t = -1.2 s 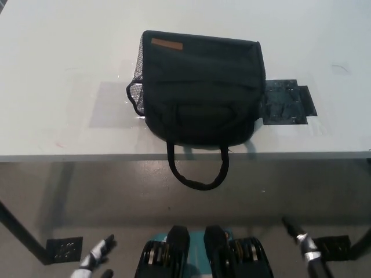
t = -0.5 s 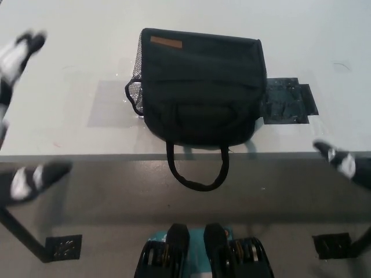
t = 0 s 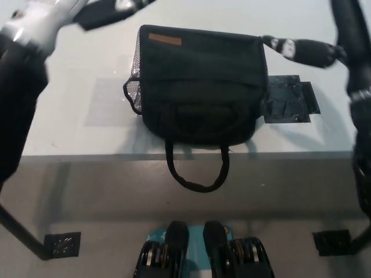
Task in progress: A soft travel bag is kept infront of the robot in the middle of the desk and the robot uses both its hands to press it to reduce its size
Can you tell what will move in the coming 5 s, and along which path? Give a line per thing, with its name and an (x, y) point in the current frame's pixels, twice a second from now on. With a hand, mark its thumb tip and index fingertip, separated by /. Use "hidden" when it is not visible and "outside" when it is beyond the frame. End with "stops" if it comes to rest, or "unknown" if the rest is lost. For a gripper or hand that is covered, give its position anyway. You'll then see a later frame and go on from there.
black soft travel bag: (199, 90) (199, 90) (199, 90) (199, 90) (199, 90) (196, 97) (193, 109) (192, 112) (197, 105) (202, 96) (205, 90)
left robot hand: (156, 0)/(125, 0) (163, 8)/(149, 0) (189, 25)/(168, 1) (198, 33)/(172, 6) (209, 39)/(181, 14) (203, 75)/(179, 51) (202, 105)/(167, 77) (202, 109)/(164, 80) (199, 95)/(170, 65) outside outside
right robot hand: (262, 39)/(307, 0) (219, 33)/(238, 0) (202, 47)/(212, 0) (205, 58)/(215, 0) (210, 60)/(219, 0) (203, 85)/(219, 43) (203, 112)/(210, 78) (204, 118)/(209, 87) (208, 103)/(219, 61) outside outside

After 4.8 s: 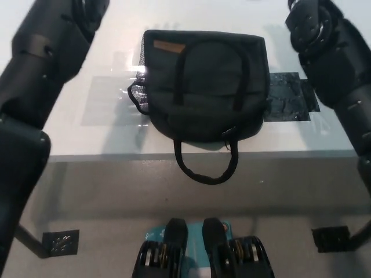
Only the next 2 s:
left robot hand: outside (170, 3)/(142, 0) (163, 155)/(146, 118) (132, 259)/(126, 202) (132, 277)/(134, 257)
right robot hand: outside (245, 24)/(278, 0) (264, 151)/(293, 82) (255, 265)/(289, 182) (264, 277)/(272, 245)

